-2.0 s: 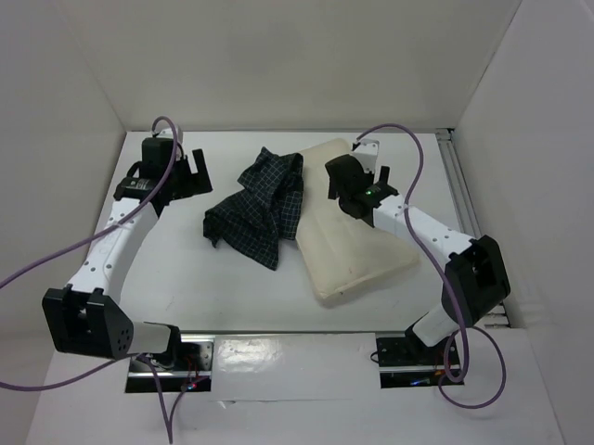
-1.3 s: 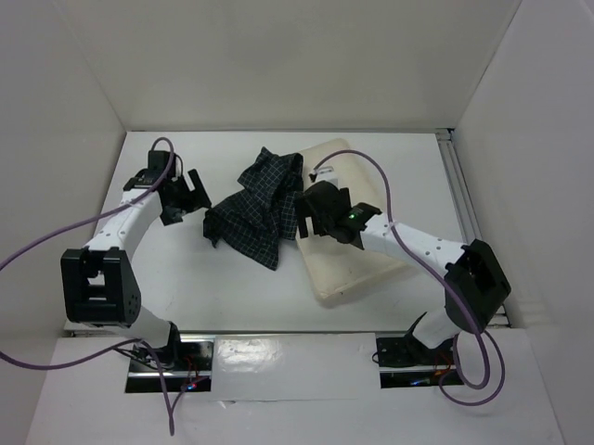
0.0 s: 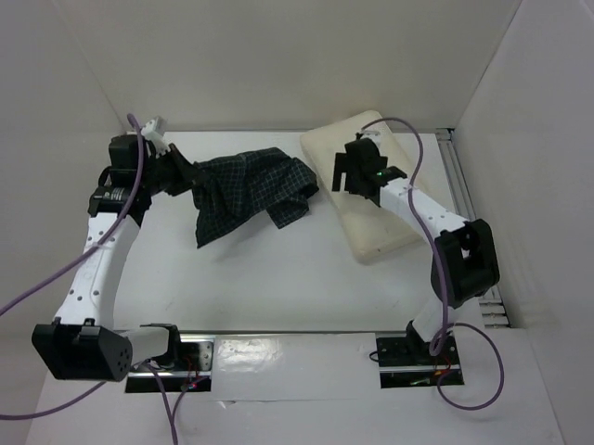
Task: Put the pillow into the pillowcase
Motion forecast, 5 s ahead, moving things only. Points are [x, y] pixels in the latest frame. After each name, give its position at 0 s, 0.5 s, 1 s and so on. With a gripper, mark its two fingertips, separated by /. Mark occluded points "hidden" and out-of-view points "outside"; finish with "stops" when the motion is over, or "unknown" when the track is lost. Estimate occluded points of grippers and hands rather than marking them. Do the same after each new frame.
dark plaid pillowcase: [249, 189] [245, 195] [242, 196] [240, 196] [240, 194] [241, 191] [261, 208] [261, 213] [261, 213] [282, 229] [275, 234]
robot's left gripper: [207, 175]/[207, 175] [204, 177]/[204, 177] [201, 175]/[201, 175] [199, 174]/[199, 174] [168, 152]/[168, 152] [149, 148]/[149, 148] [201, 239]/[220, 227] [187, 211]/[208, 196] [210, 207]/[210, 207] [239, 247]/[239, 247] [182, 203]/[206, 185]
robot's right gripper: [339, 185]/[368, 187] [251, 239]/[272, 237] [223, 235]/[241, 236] [223, 228]/[233, 232] [237, 179]/[237, 179] [270, 131]/[270, 131] [331, 187]/[348, 191] [253, 242]/[278, 232] [251, 261]/[253, 260] [323, 246]/[323, 246] [246, 265]/[270, 250]

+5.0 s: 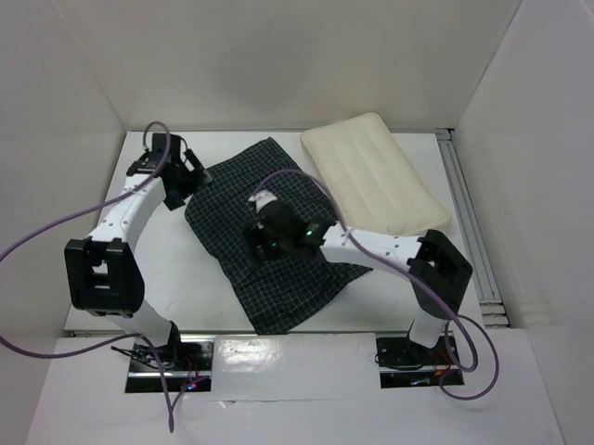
dark plaid pillowcase: [275, 234] [273, 234] [271, 215] [242, 204] [236, 232] stops
robot's left gripper: [187, 203]/[210, 186] [186, 223]/[204, 211] [190, 176]/[190, 176] [148, 199]/[152, 195] [196, 204]/[213, 198] [256, 240]/[273, 245] [253, 237]/[267, 243] [253, 238]/[264, 243] [254, 235]/[261, 238] [249, 237]/[265, 244] [247, 240]/[260, 246]
robot's right gripper: [250, 259]/[275, 245] [245, 306]/[263, 289] [275, 248]/[275, 248] [254, 266]/[256, 264] [269, 252]/[295, 234] [332, 212]/[362, 213] [332, 214]/[360, 216] [328, 219]/[356, 221] [327, 219]/[356, 219] [326, 212]/[355, 212] [326, 214]/[355, 214]

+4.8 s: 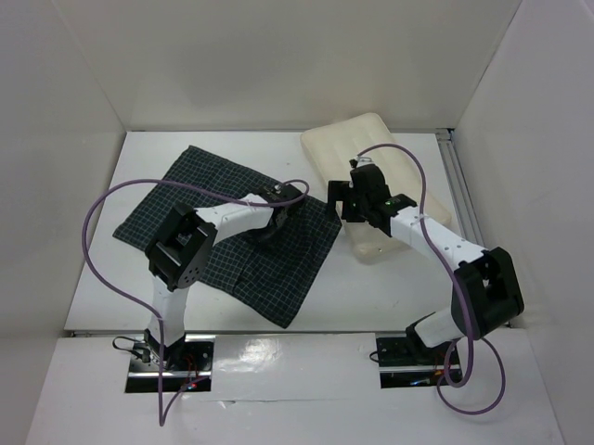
cream pillow: [373, 185] [373, 185] [373, 185] [373, 185] [373, 185] [374, 186] [388, 195] [390, 219] [372, 249] [360, 261] [364, 261]
dark plaid pillowcase: [233, 232] [231, 231] [232, 232] [235, 233] [238, 233] [255, 234] [258, 233] [259, 233] [256, 233] [253, 234] [251, 234]
robot's left gripper: [248, 240]/[262, 247] [245, 240]/[260, 246] [243, 241]/[260, 246] [245, 241]/[256, 245] [249, 243]/[249, 243] [260, 213]/[260, 213] [261, 215]/[261, 215] [260, 210]/[260, 210] [256, 206]/[256, 206] [257, 211]/[257, 211] [258, 213]/[258, 213]
robot's right gripper: [326, 213]/[355, 214] [298, 246]/[326, 239] [299, 259]/[305, 258] [311, 261]/[311, 261] [322, 262]/[322, 262] [312, 197]/[343, 195] [336, 165]/[336, 165] [363, 199]/[363, 199] [339, 249]/[346, 246] [292, 212]/[321, 208] [307, 216]/[307, 216]

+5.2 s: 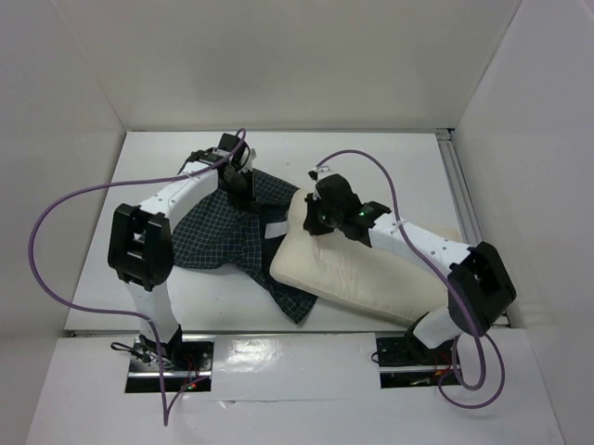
cream pillow: [367, 261] [367, 272] [348, 267] [346, 259] [344, 253] [342, 248] [342, 248] [342, 248] [340, 248] [332, 248] [328, 248]
dark plaid pillowcase: [251, 234] [245, 234] [240, 234] [241, 233] [242, 231] [244, 231] [245, 231] [246, 231] [245, 231] [240, 232] [234, 227]
robot's left gripper: [258, 212]/[258, 212] [260, 214]/[260, 214] [261, 224]/[261, 224] [260, 223]/[260, 223] [270, 210]/[270, 210] [271, 216]/[271, 216] [275, 217]/[275, 217] [277, 212]/[277, 212] [277, 215]/[277, 215] [280, 217]/[280, 217] [272, 194]/[292, 195]
robot's right gripper: [305, 226]/[305, 226] [300, 256]/[300, 256] [285, 233]/[285, 233] [288, 210]/[288, 210] [272, 198]/[288, 197] [282, 236]/[295, 232] [284, 206]/[284, 206] [287, 245]/[310, 231] [302, 249]/[302, 249] [291, 235]/[291, 235] [290, 218]/[317, 208]

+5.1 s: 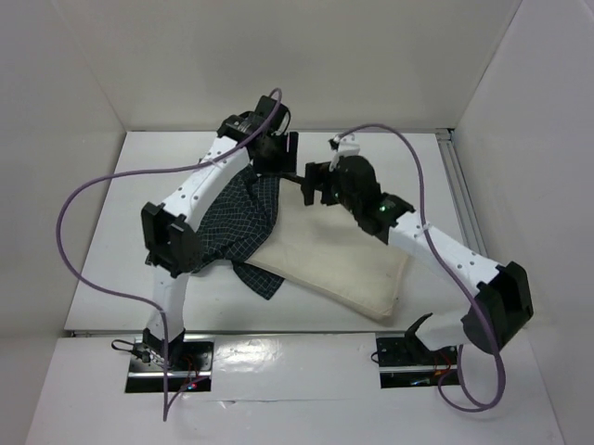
cream pillow: [328, 248] [328, 248] [321, 251] [309, 258] [313, 260] [313, 260] [313, 260] [316, 257] [312, 247] [297, 233] [287, 246]
dark plaid pillowcase: [232, 225] [230, 223] [229, 216] [238, 195] [248, 191] [250, 187] [248, 186] [248, 188] [237, 187] [217, 185] [212, 182]
robot's left gripper: [272, 175]/[295, 175] [277, 184]/[282, 184] [291, 186]/[291, 186] [312, 190]/[313, 190] [253, 165]/[279, 163] [206, 266]/[227, 250] [219, 269]/[237, 254] [219, 254]/[235, 243] [238, 247]/[238, 247] [253, 245]/[253, 245] [223, 254]/[242, 246]
robot's right gripper: [303, 188]/[333, 183] [339, 216]/[368, 217] [342, 223]/[342, 223] [329, 228]/[329, 228] [314, 217]/[344, 211] [247, 260]/[268, 240] [262, 232]/[262, 232] [266, 236]/[266, 236] [266, 223]/[266, 223] [242, 194]/[242, 194] [249, 210]/[271, 201]

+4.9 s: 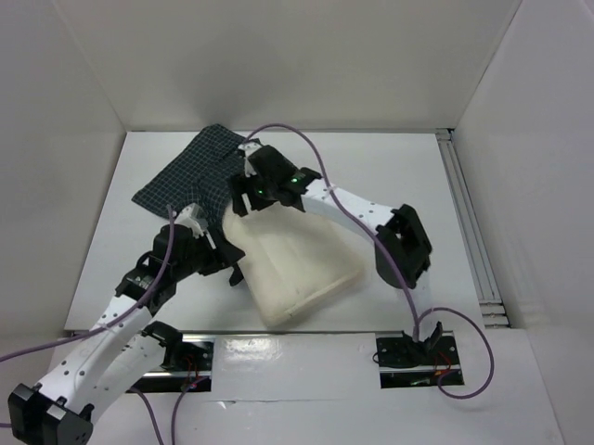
cream pillow: [287, 246] [271, 250] [225, 265] [230, 266] [228, 262] [229, 261] [228, 257] [226, 238] [259, 250] [287, 246] [315, 242]
dark plaid pillowcase: [212, 182] [215, 180] [222, 174] [225, 174] [223, 172] [225, 172] [236, 171] [288, 176] [313, 179] [302, 175] [291, 170]
robot's left gripper: [228, 257]/[243, 251] [226, 243]/[243, 235] [246, 226]/[274, 222] [257, 232]/[265, 232] [257, 223]/[257, 223] [260, 221]/[260, 221] [260, 220]/[260, 220] [261, 195]/[261, 195] [293, 211]/[311, 208] [253, 216]/[275, 214] [205, 223]/[227, 212]
robot's right gripper: [235, 210]/[257, 200] [337, 223]/[340, 223] [301, 233]/[325, 233] [295, 222]/[317, 225] [286, 219]/[286, 219] [274, 213]/[296, 209] [286, 215]/[286, 215] [280, 239]/[280, 239] [309, 261]/[321, 257] [284, 253]/[311, 243] [309, 249]/[309, 249]

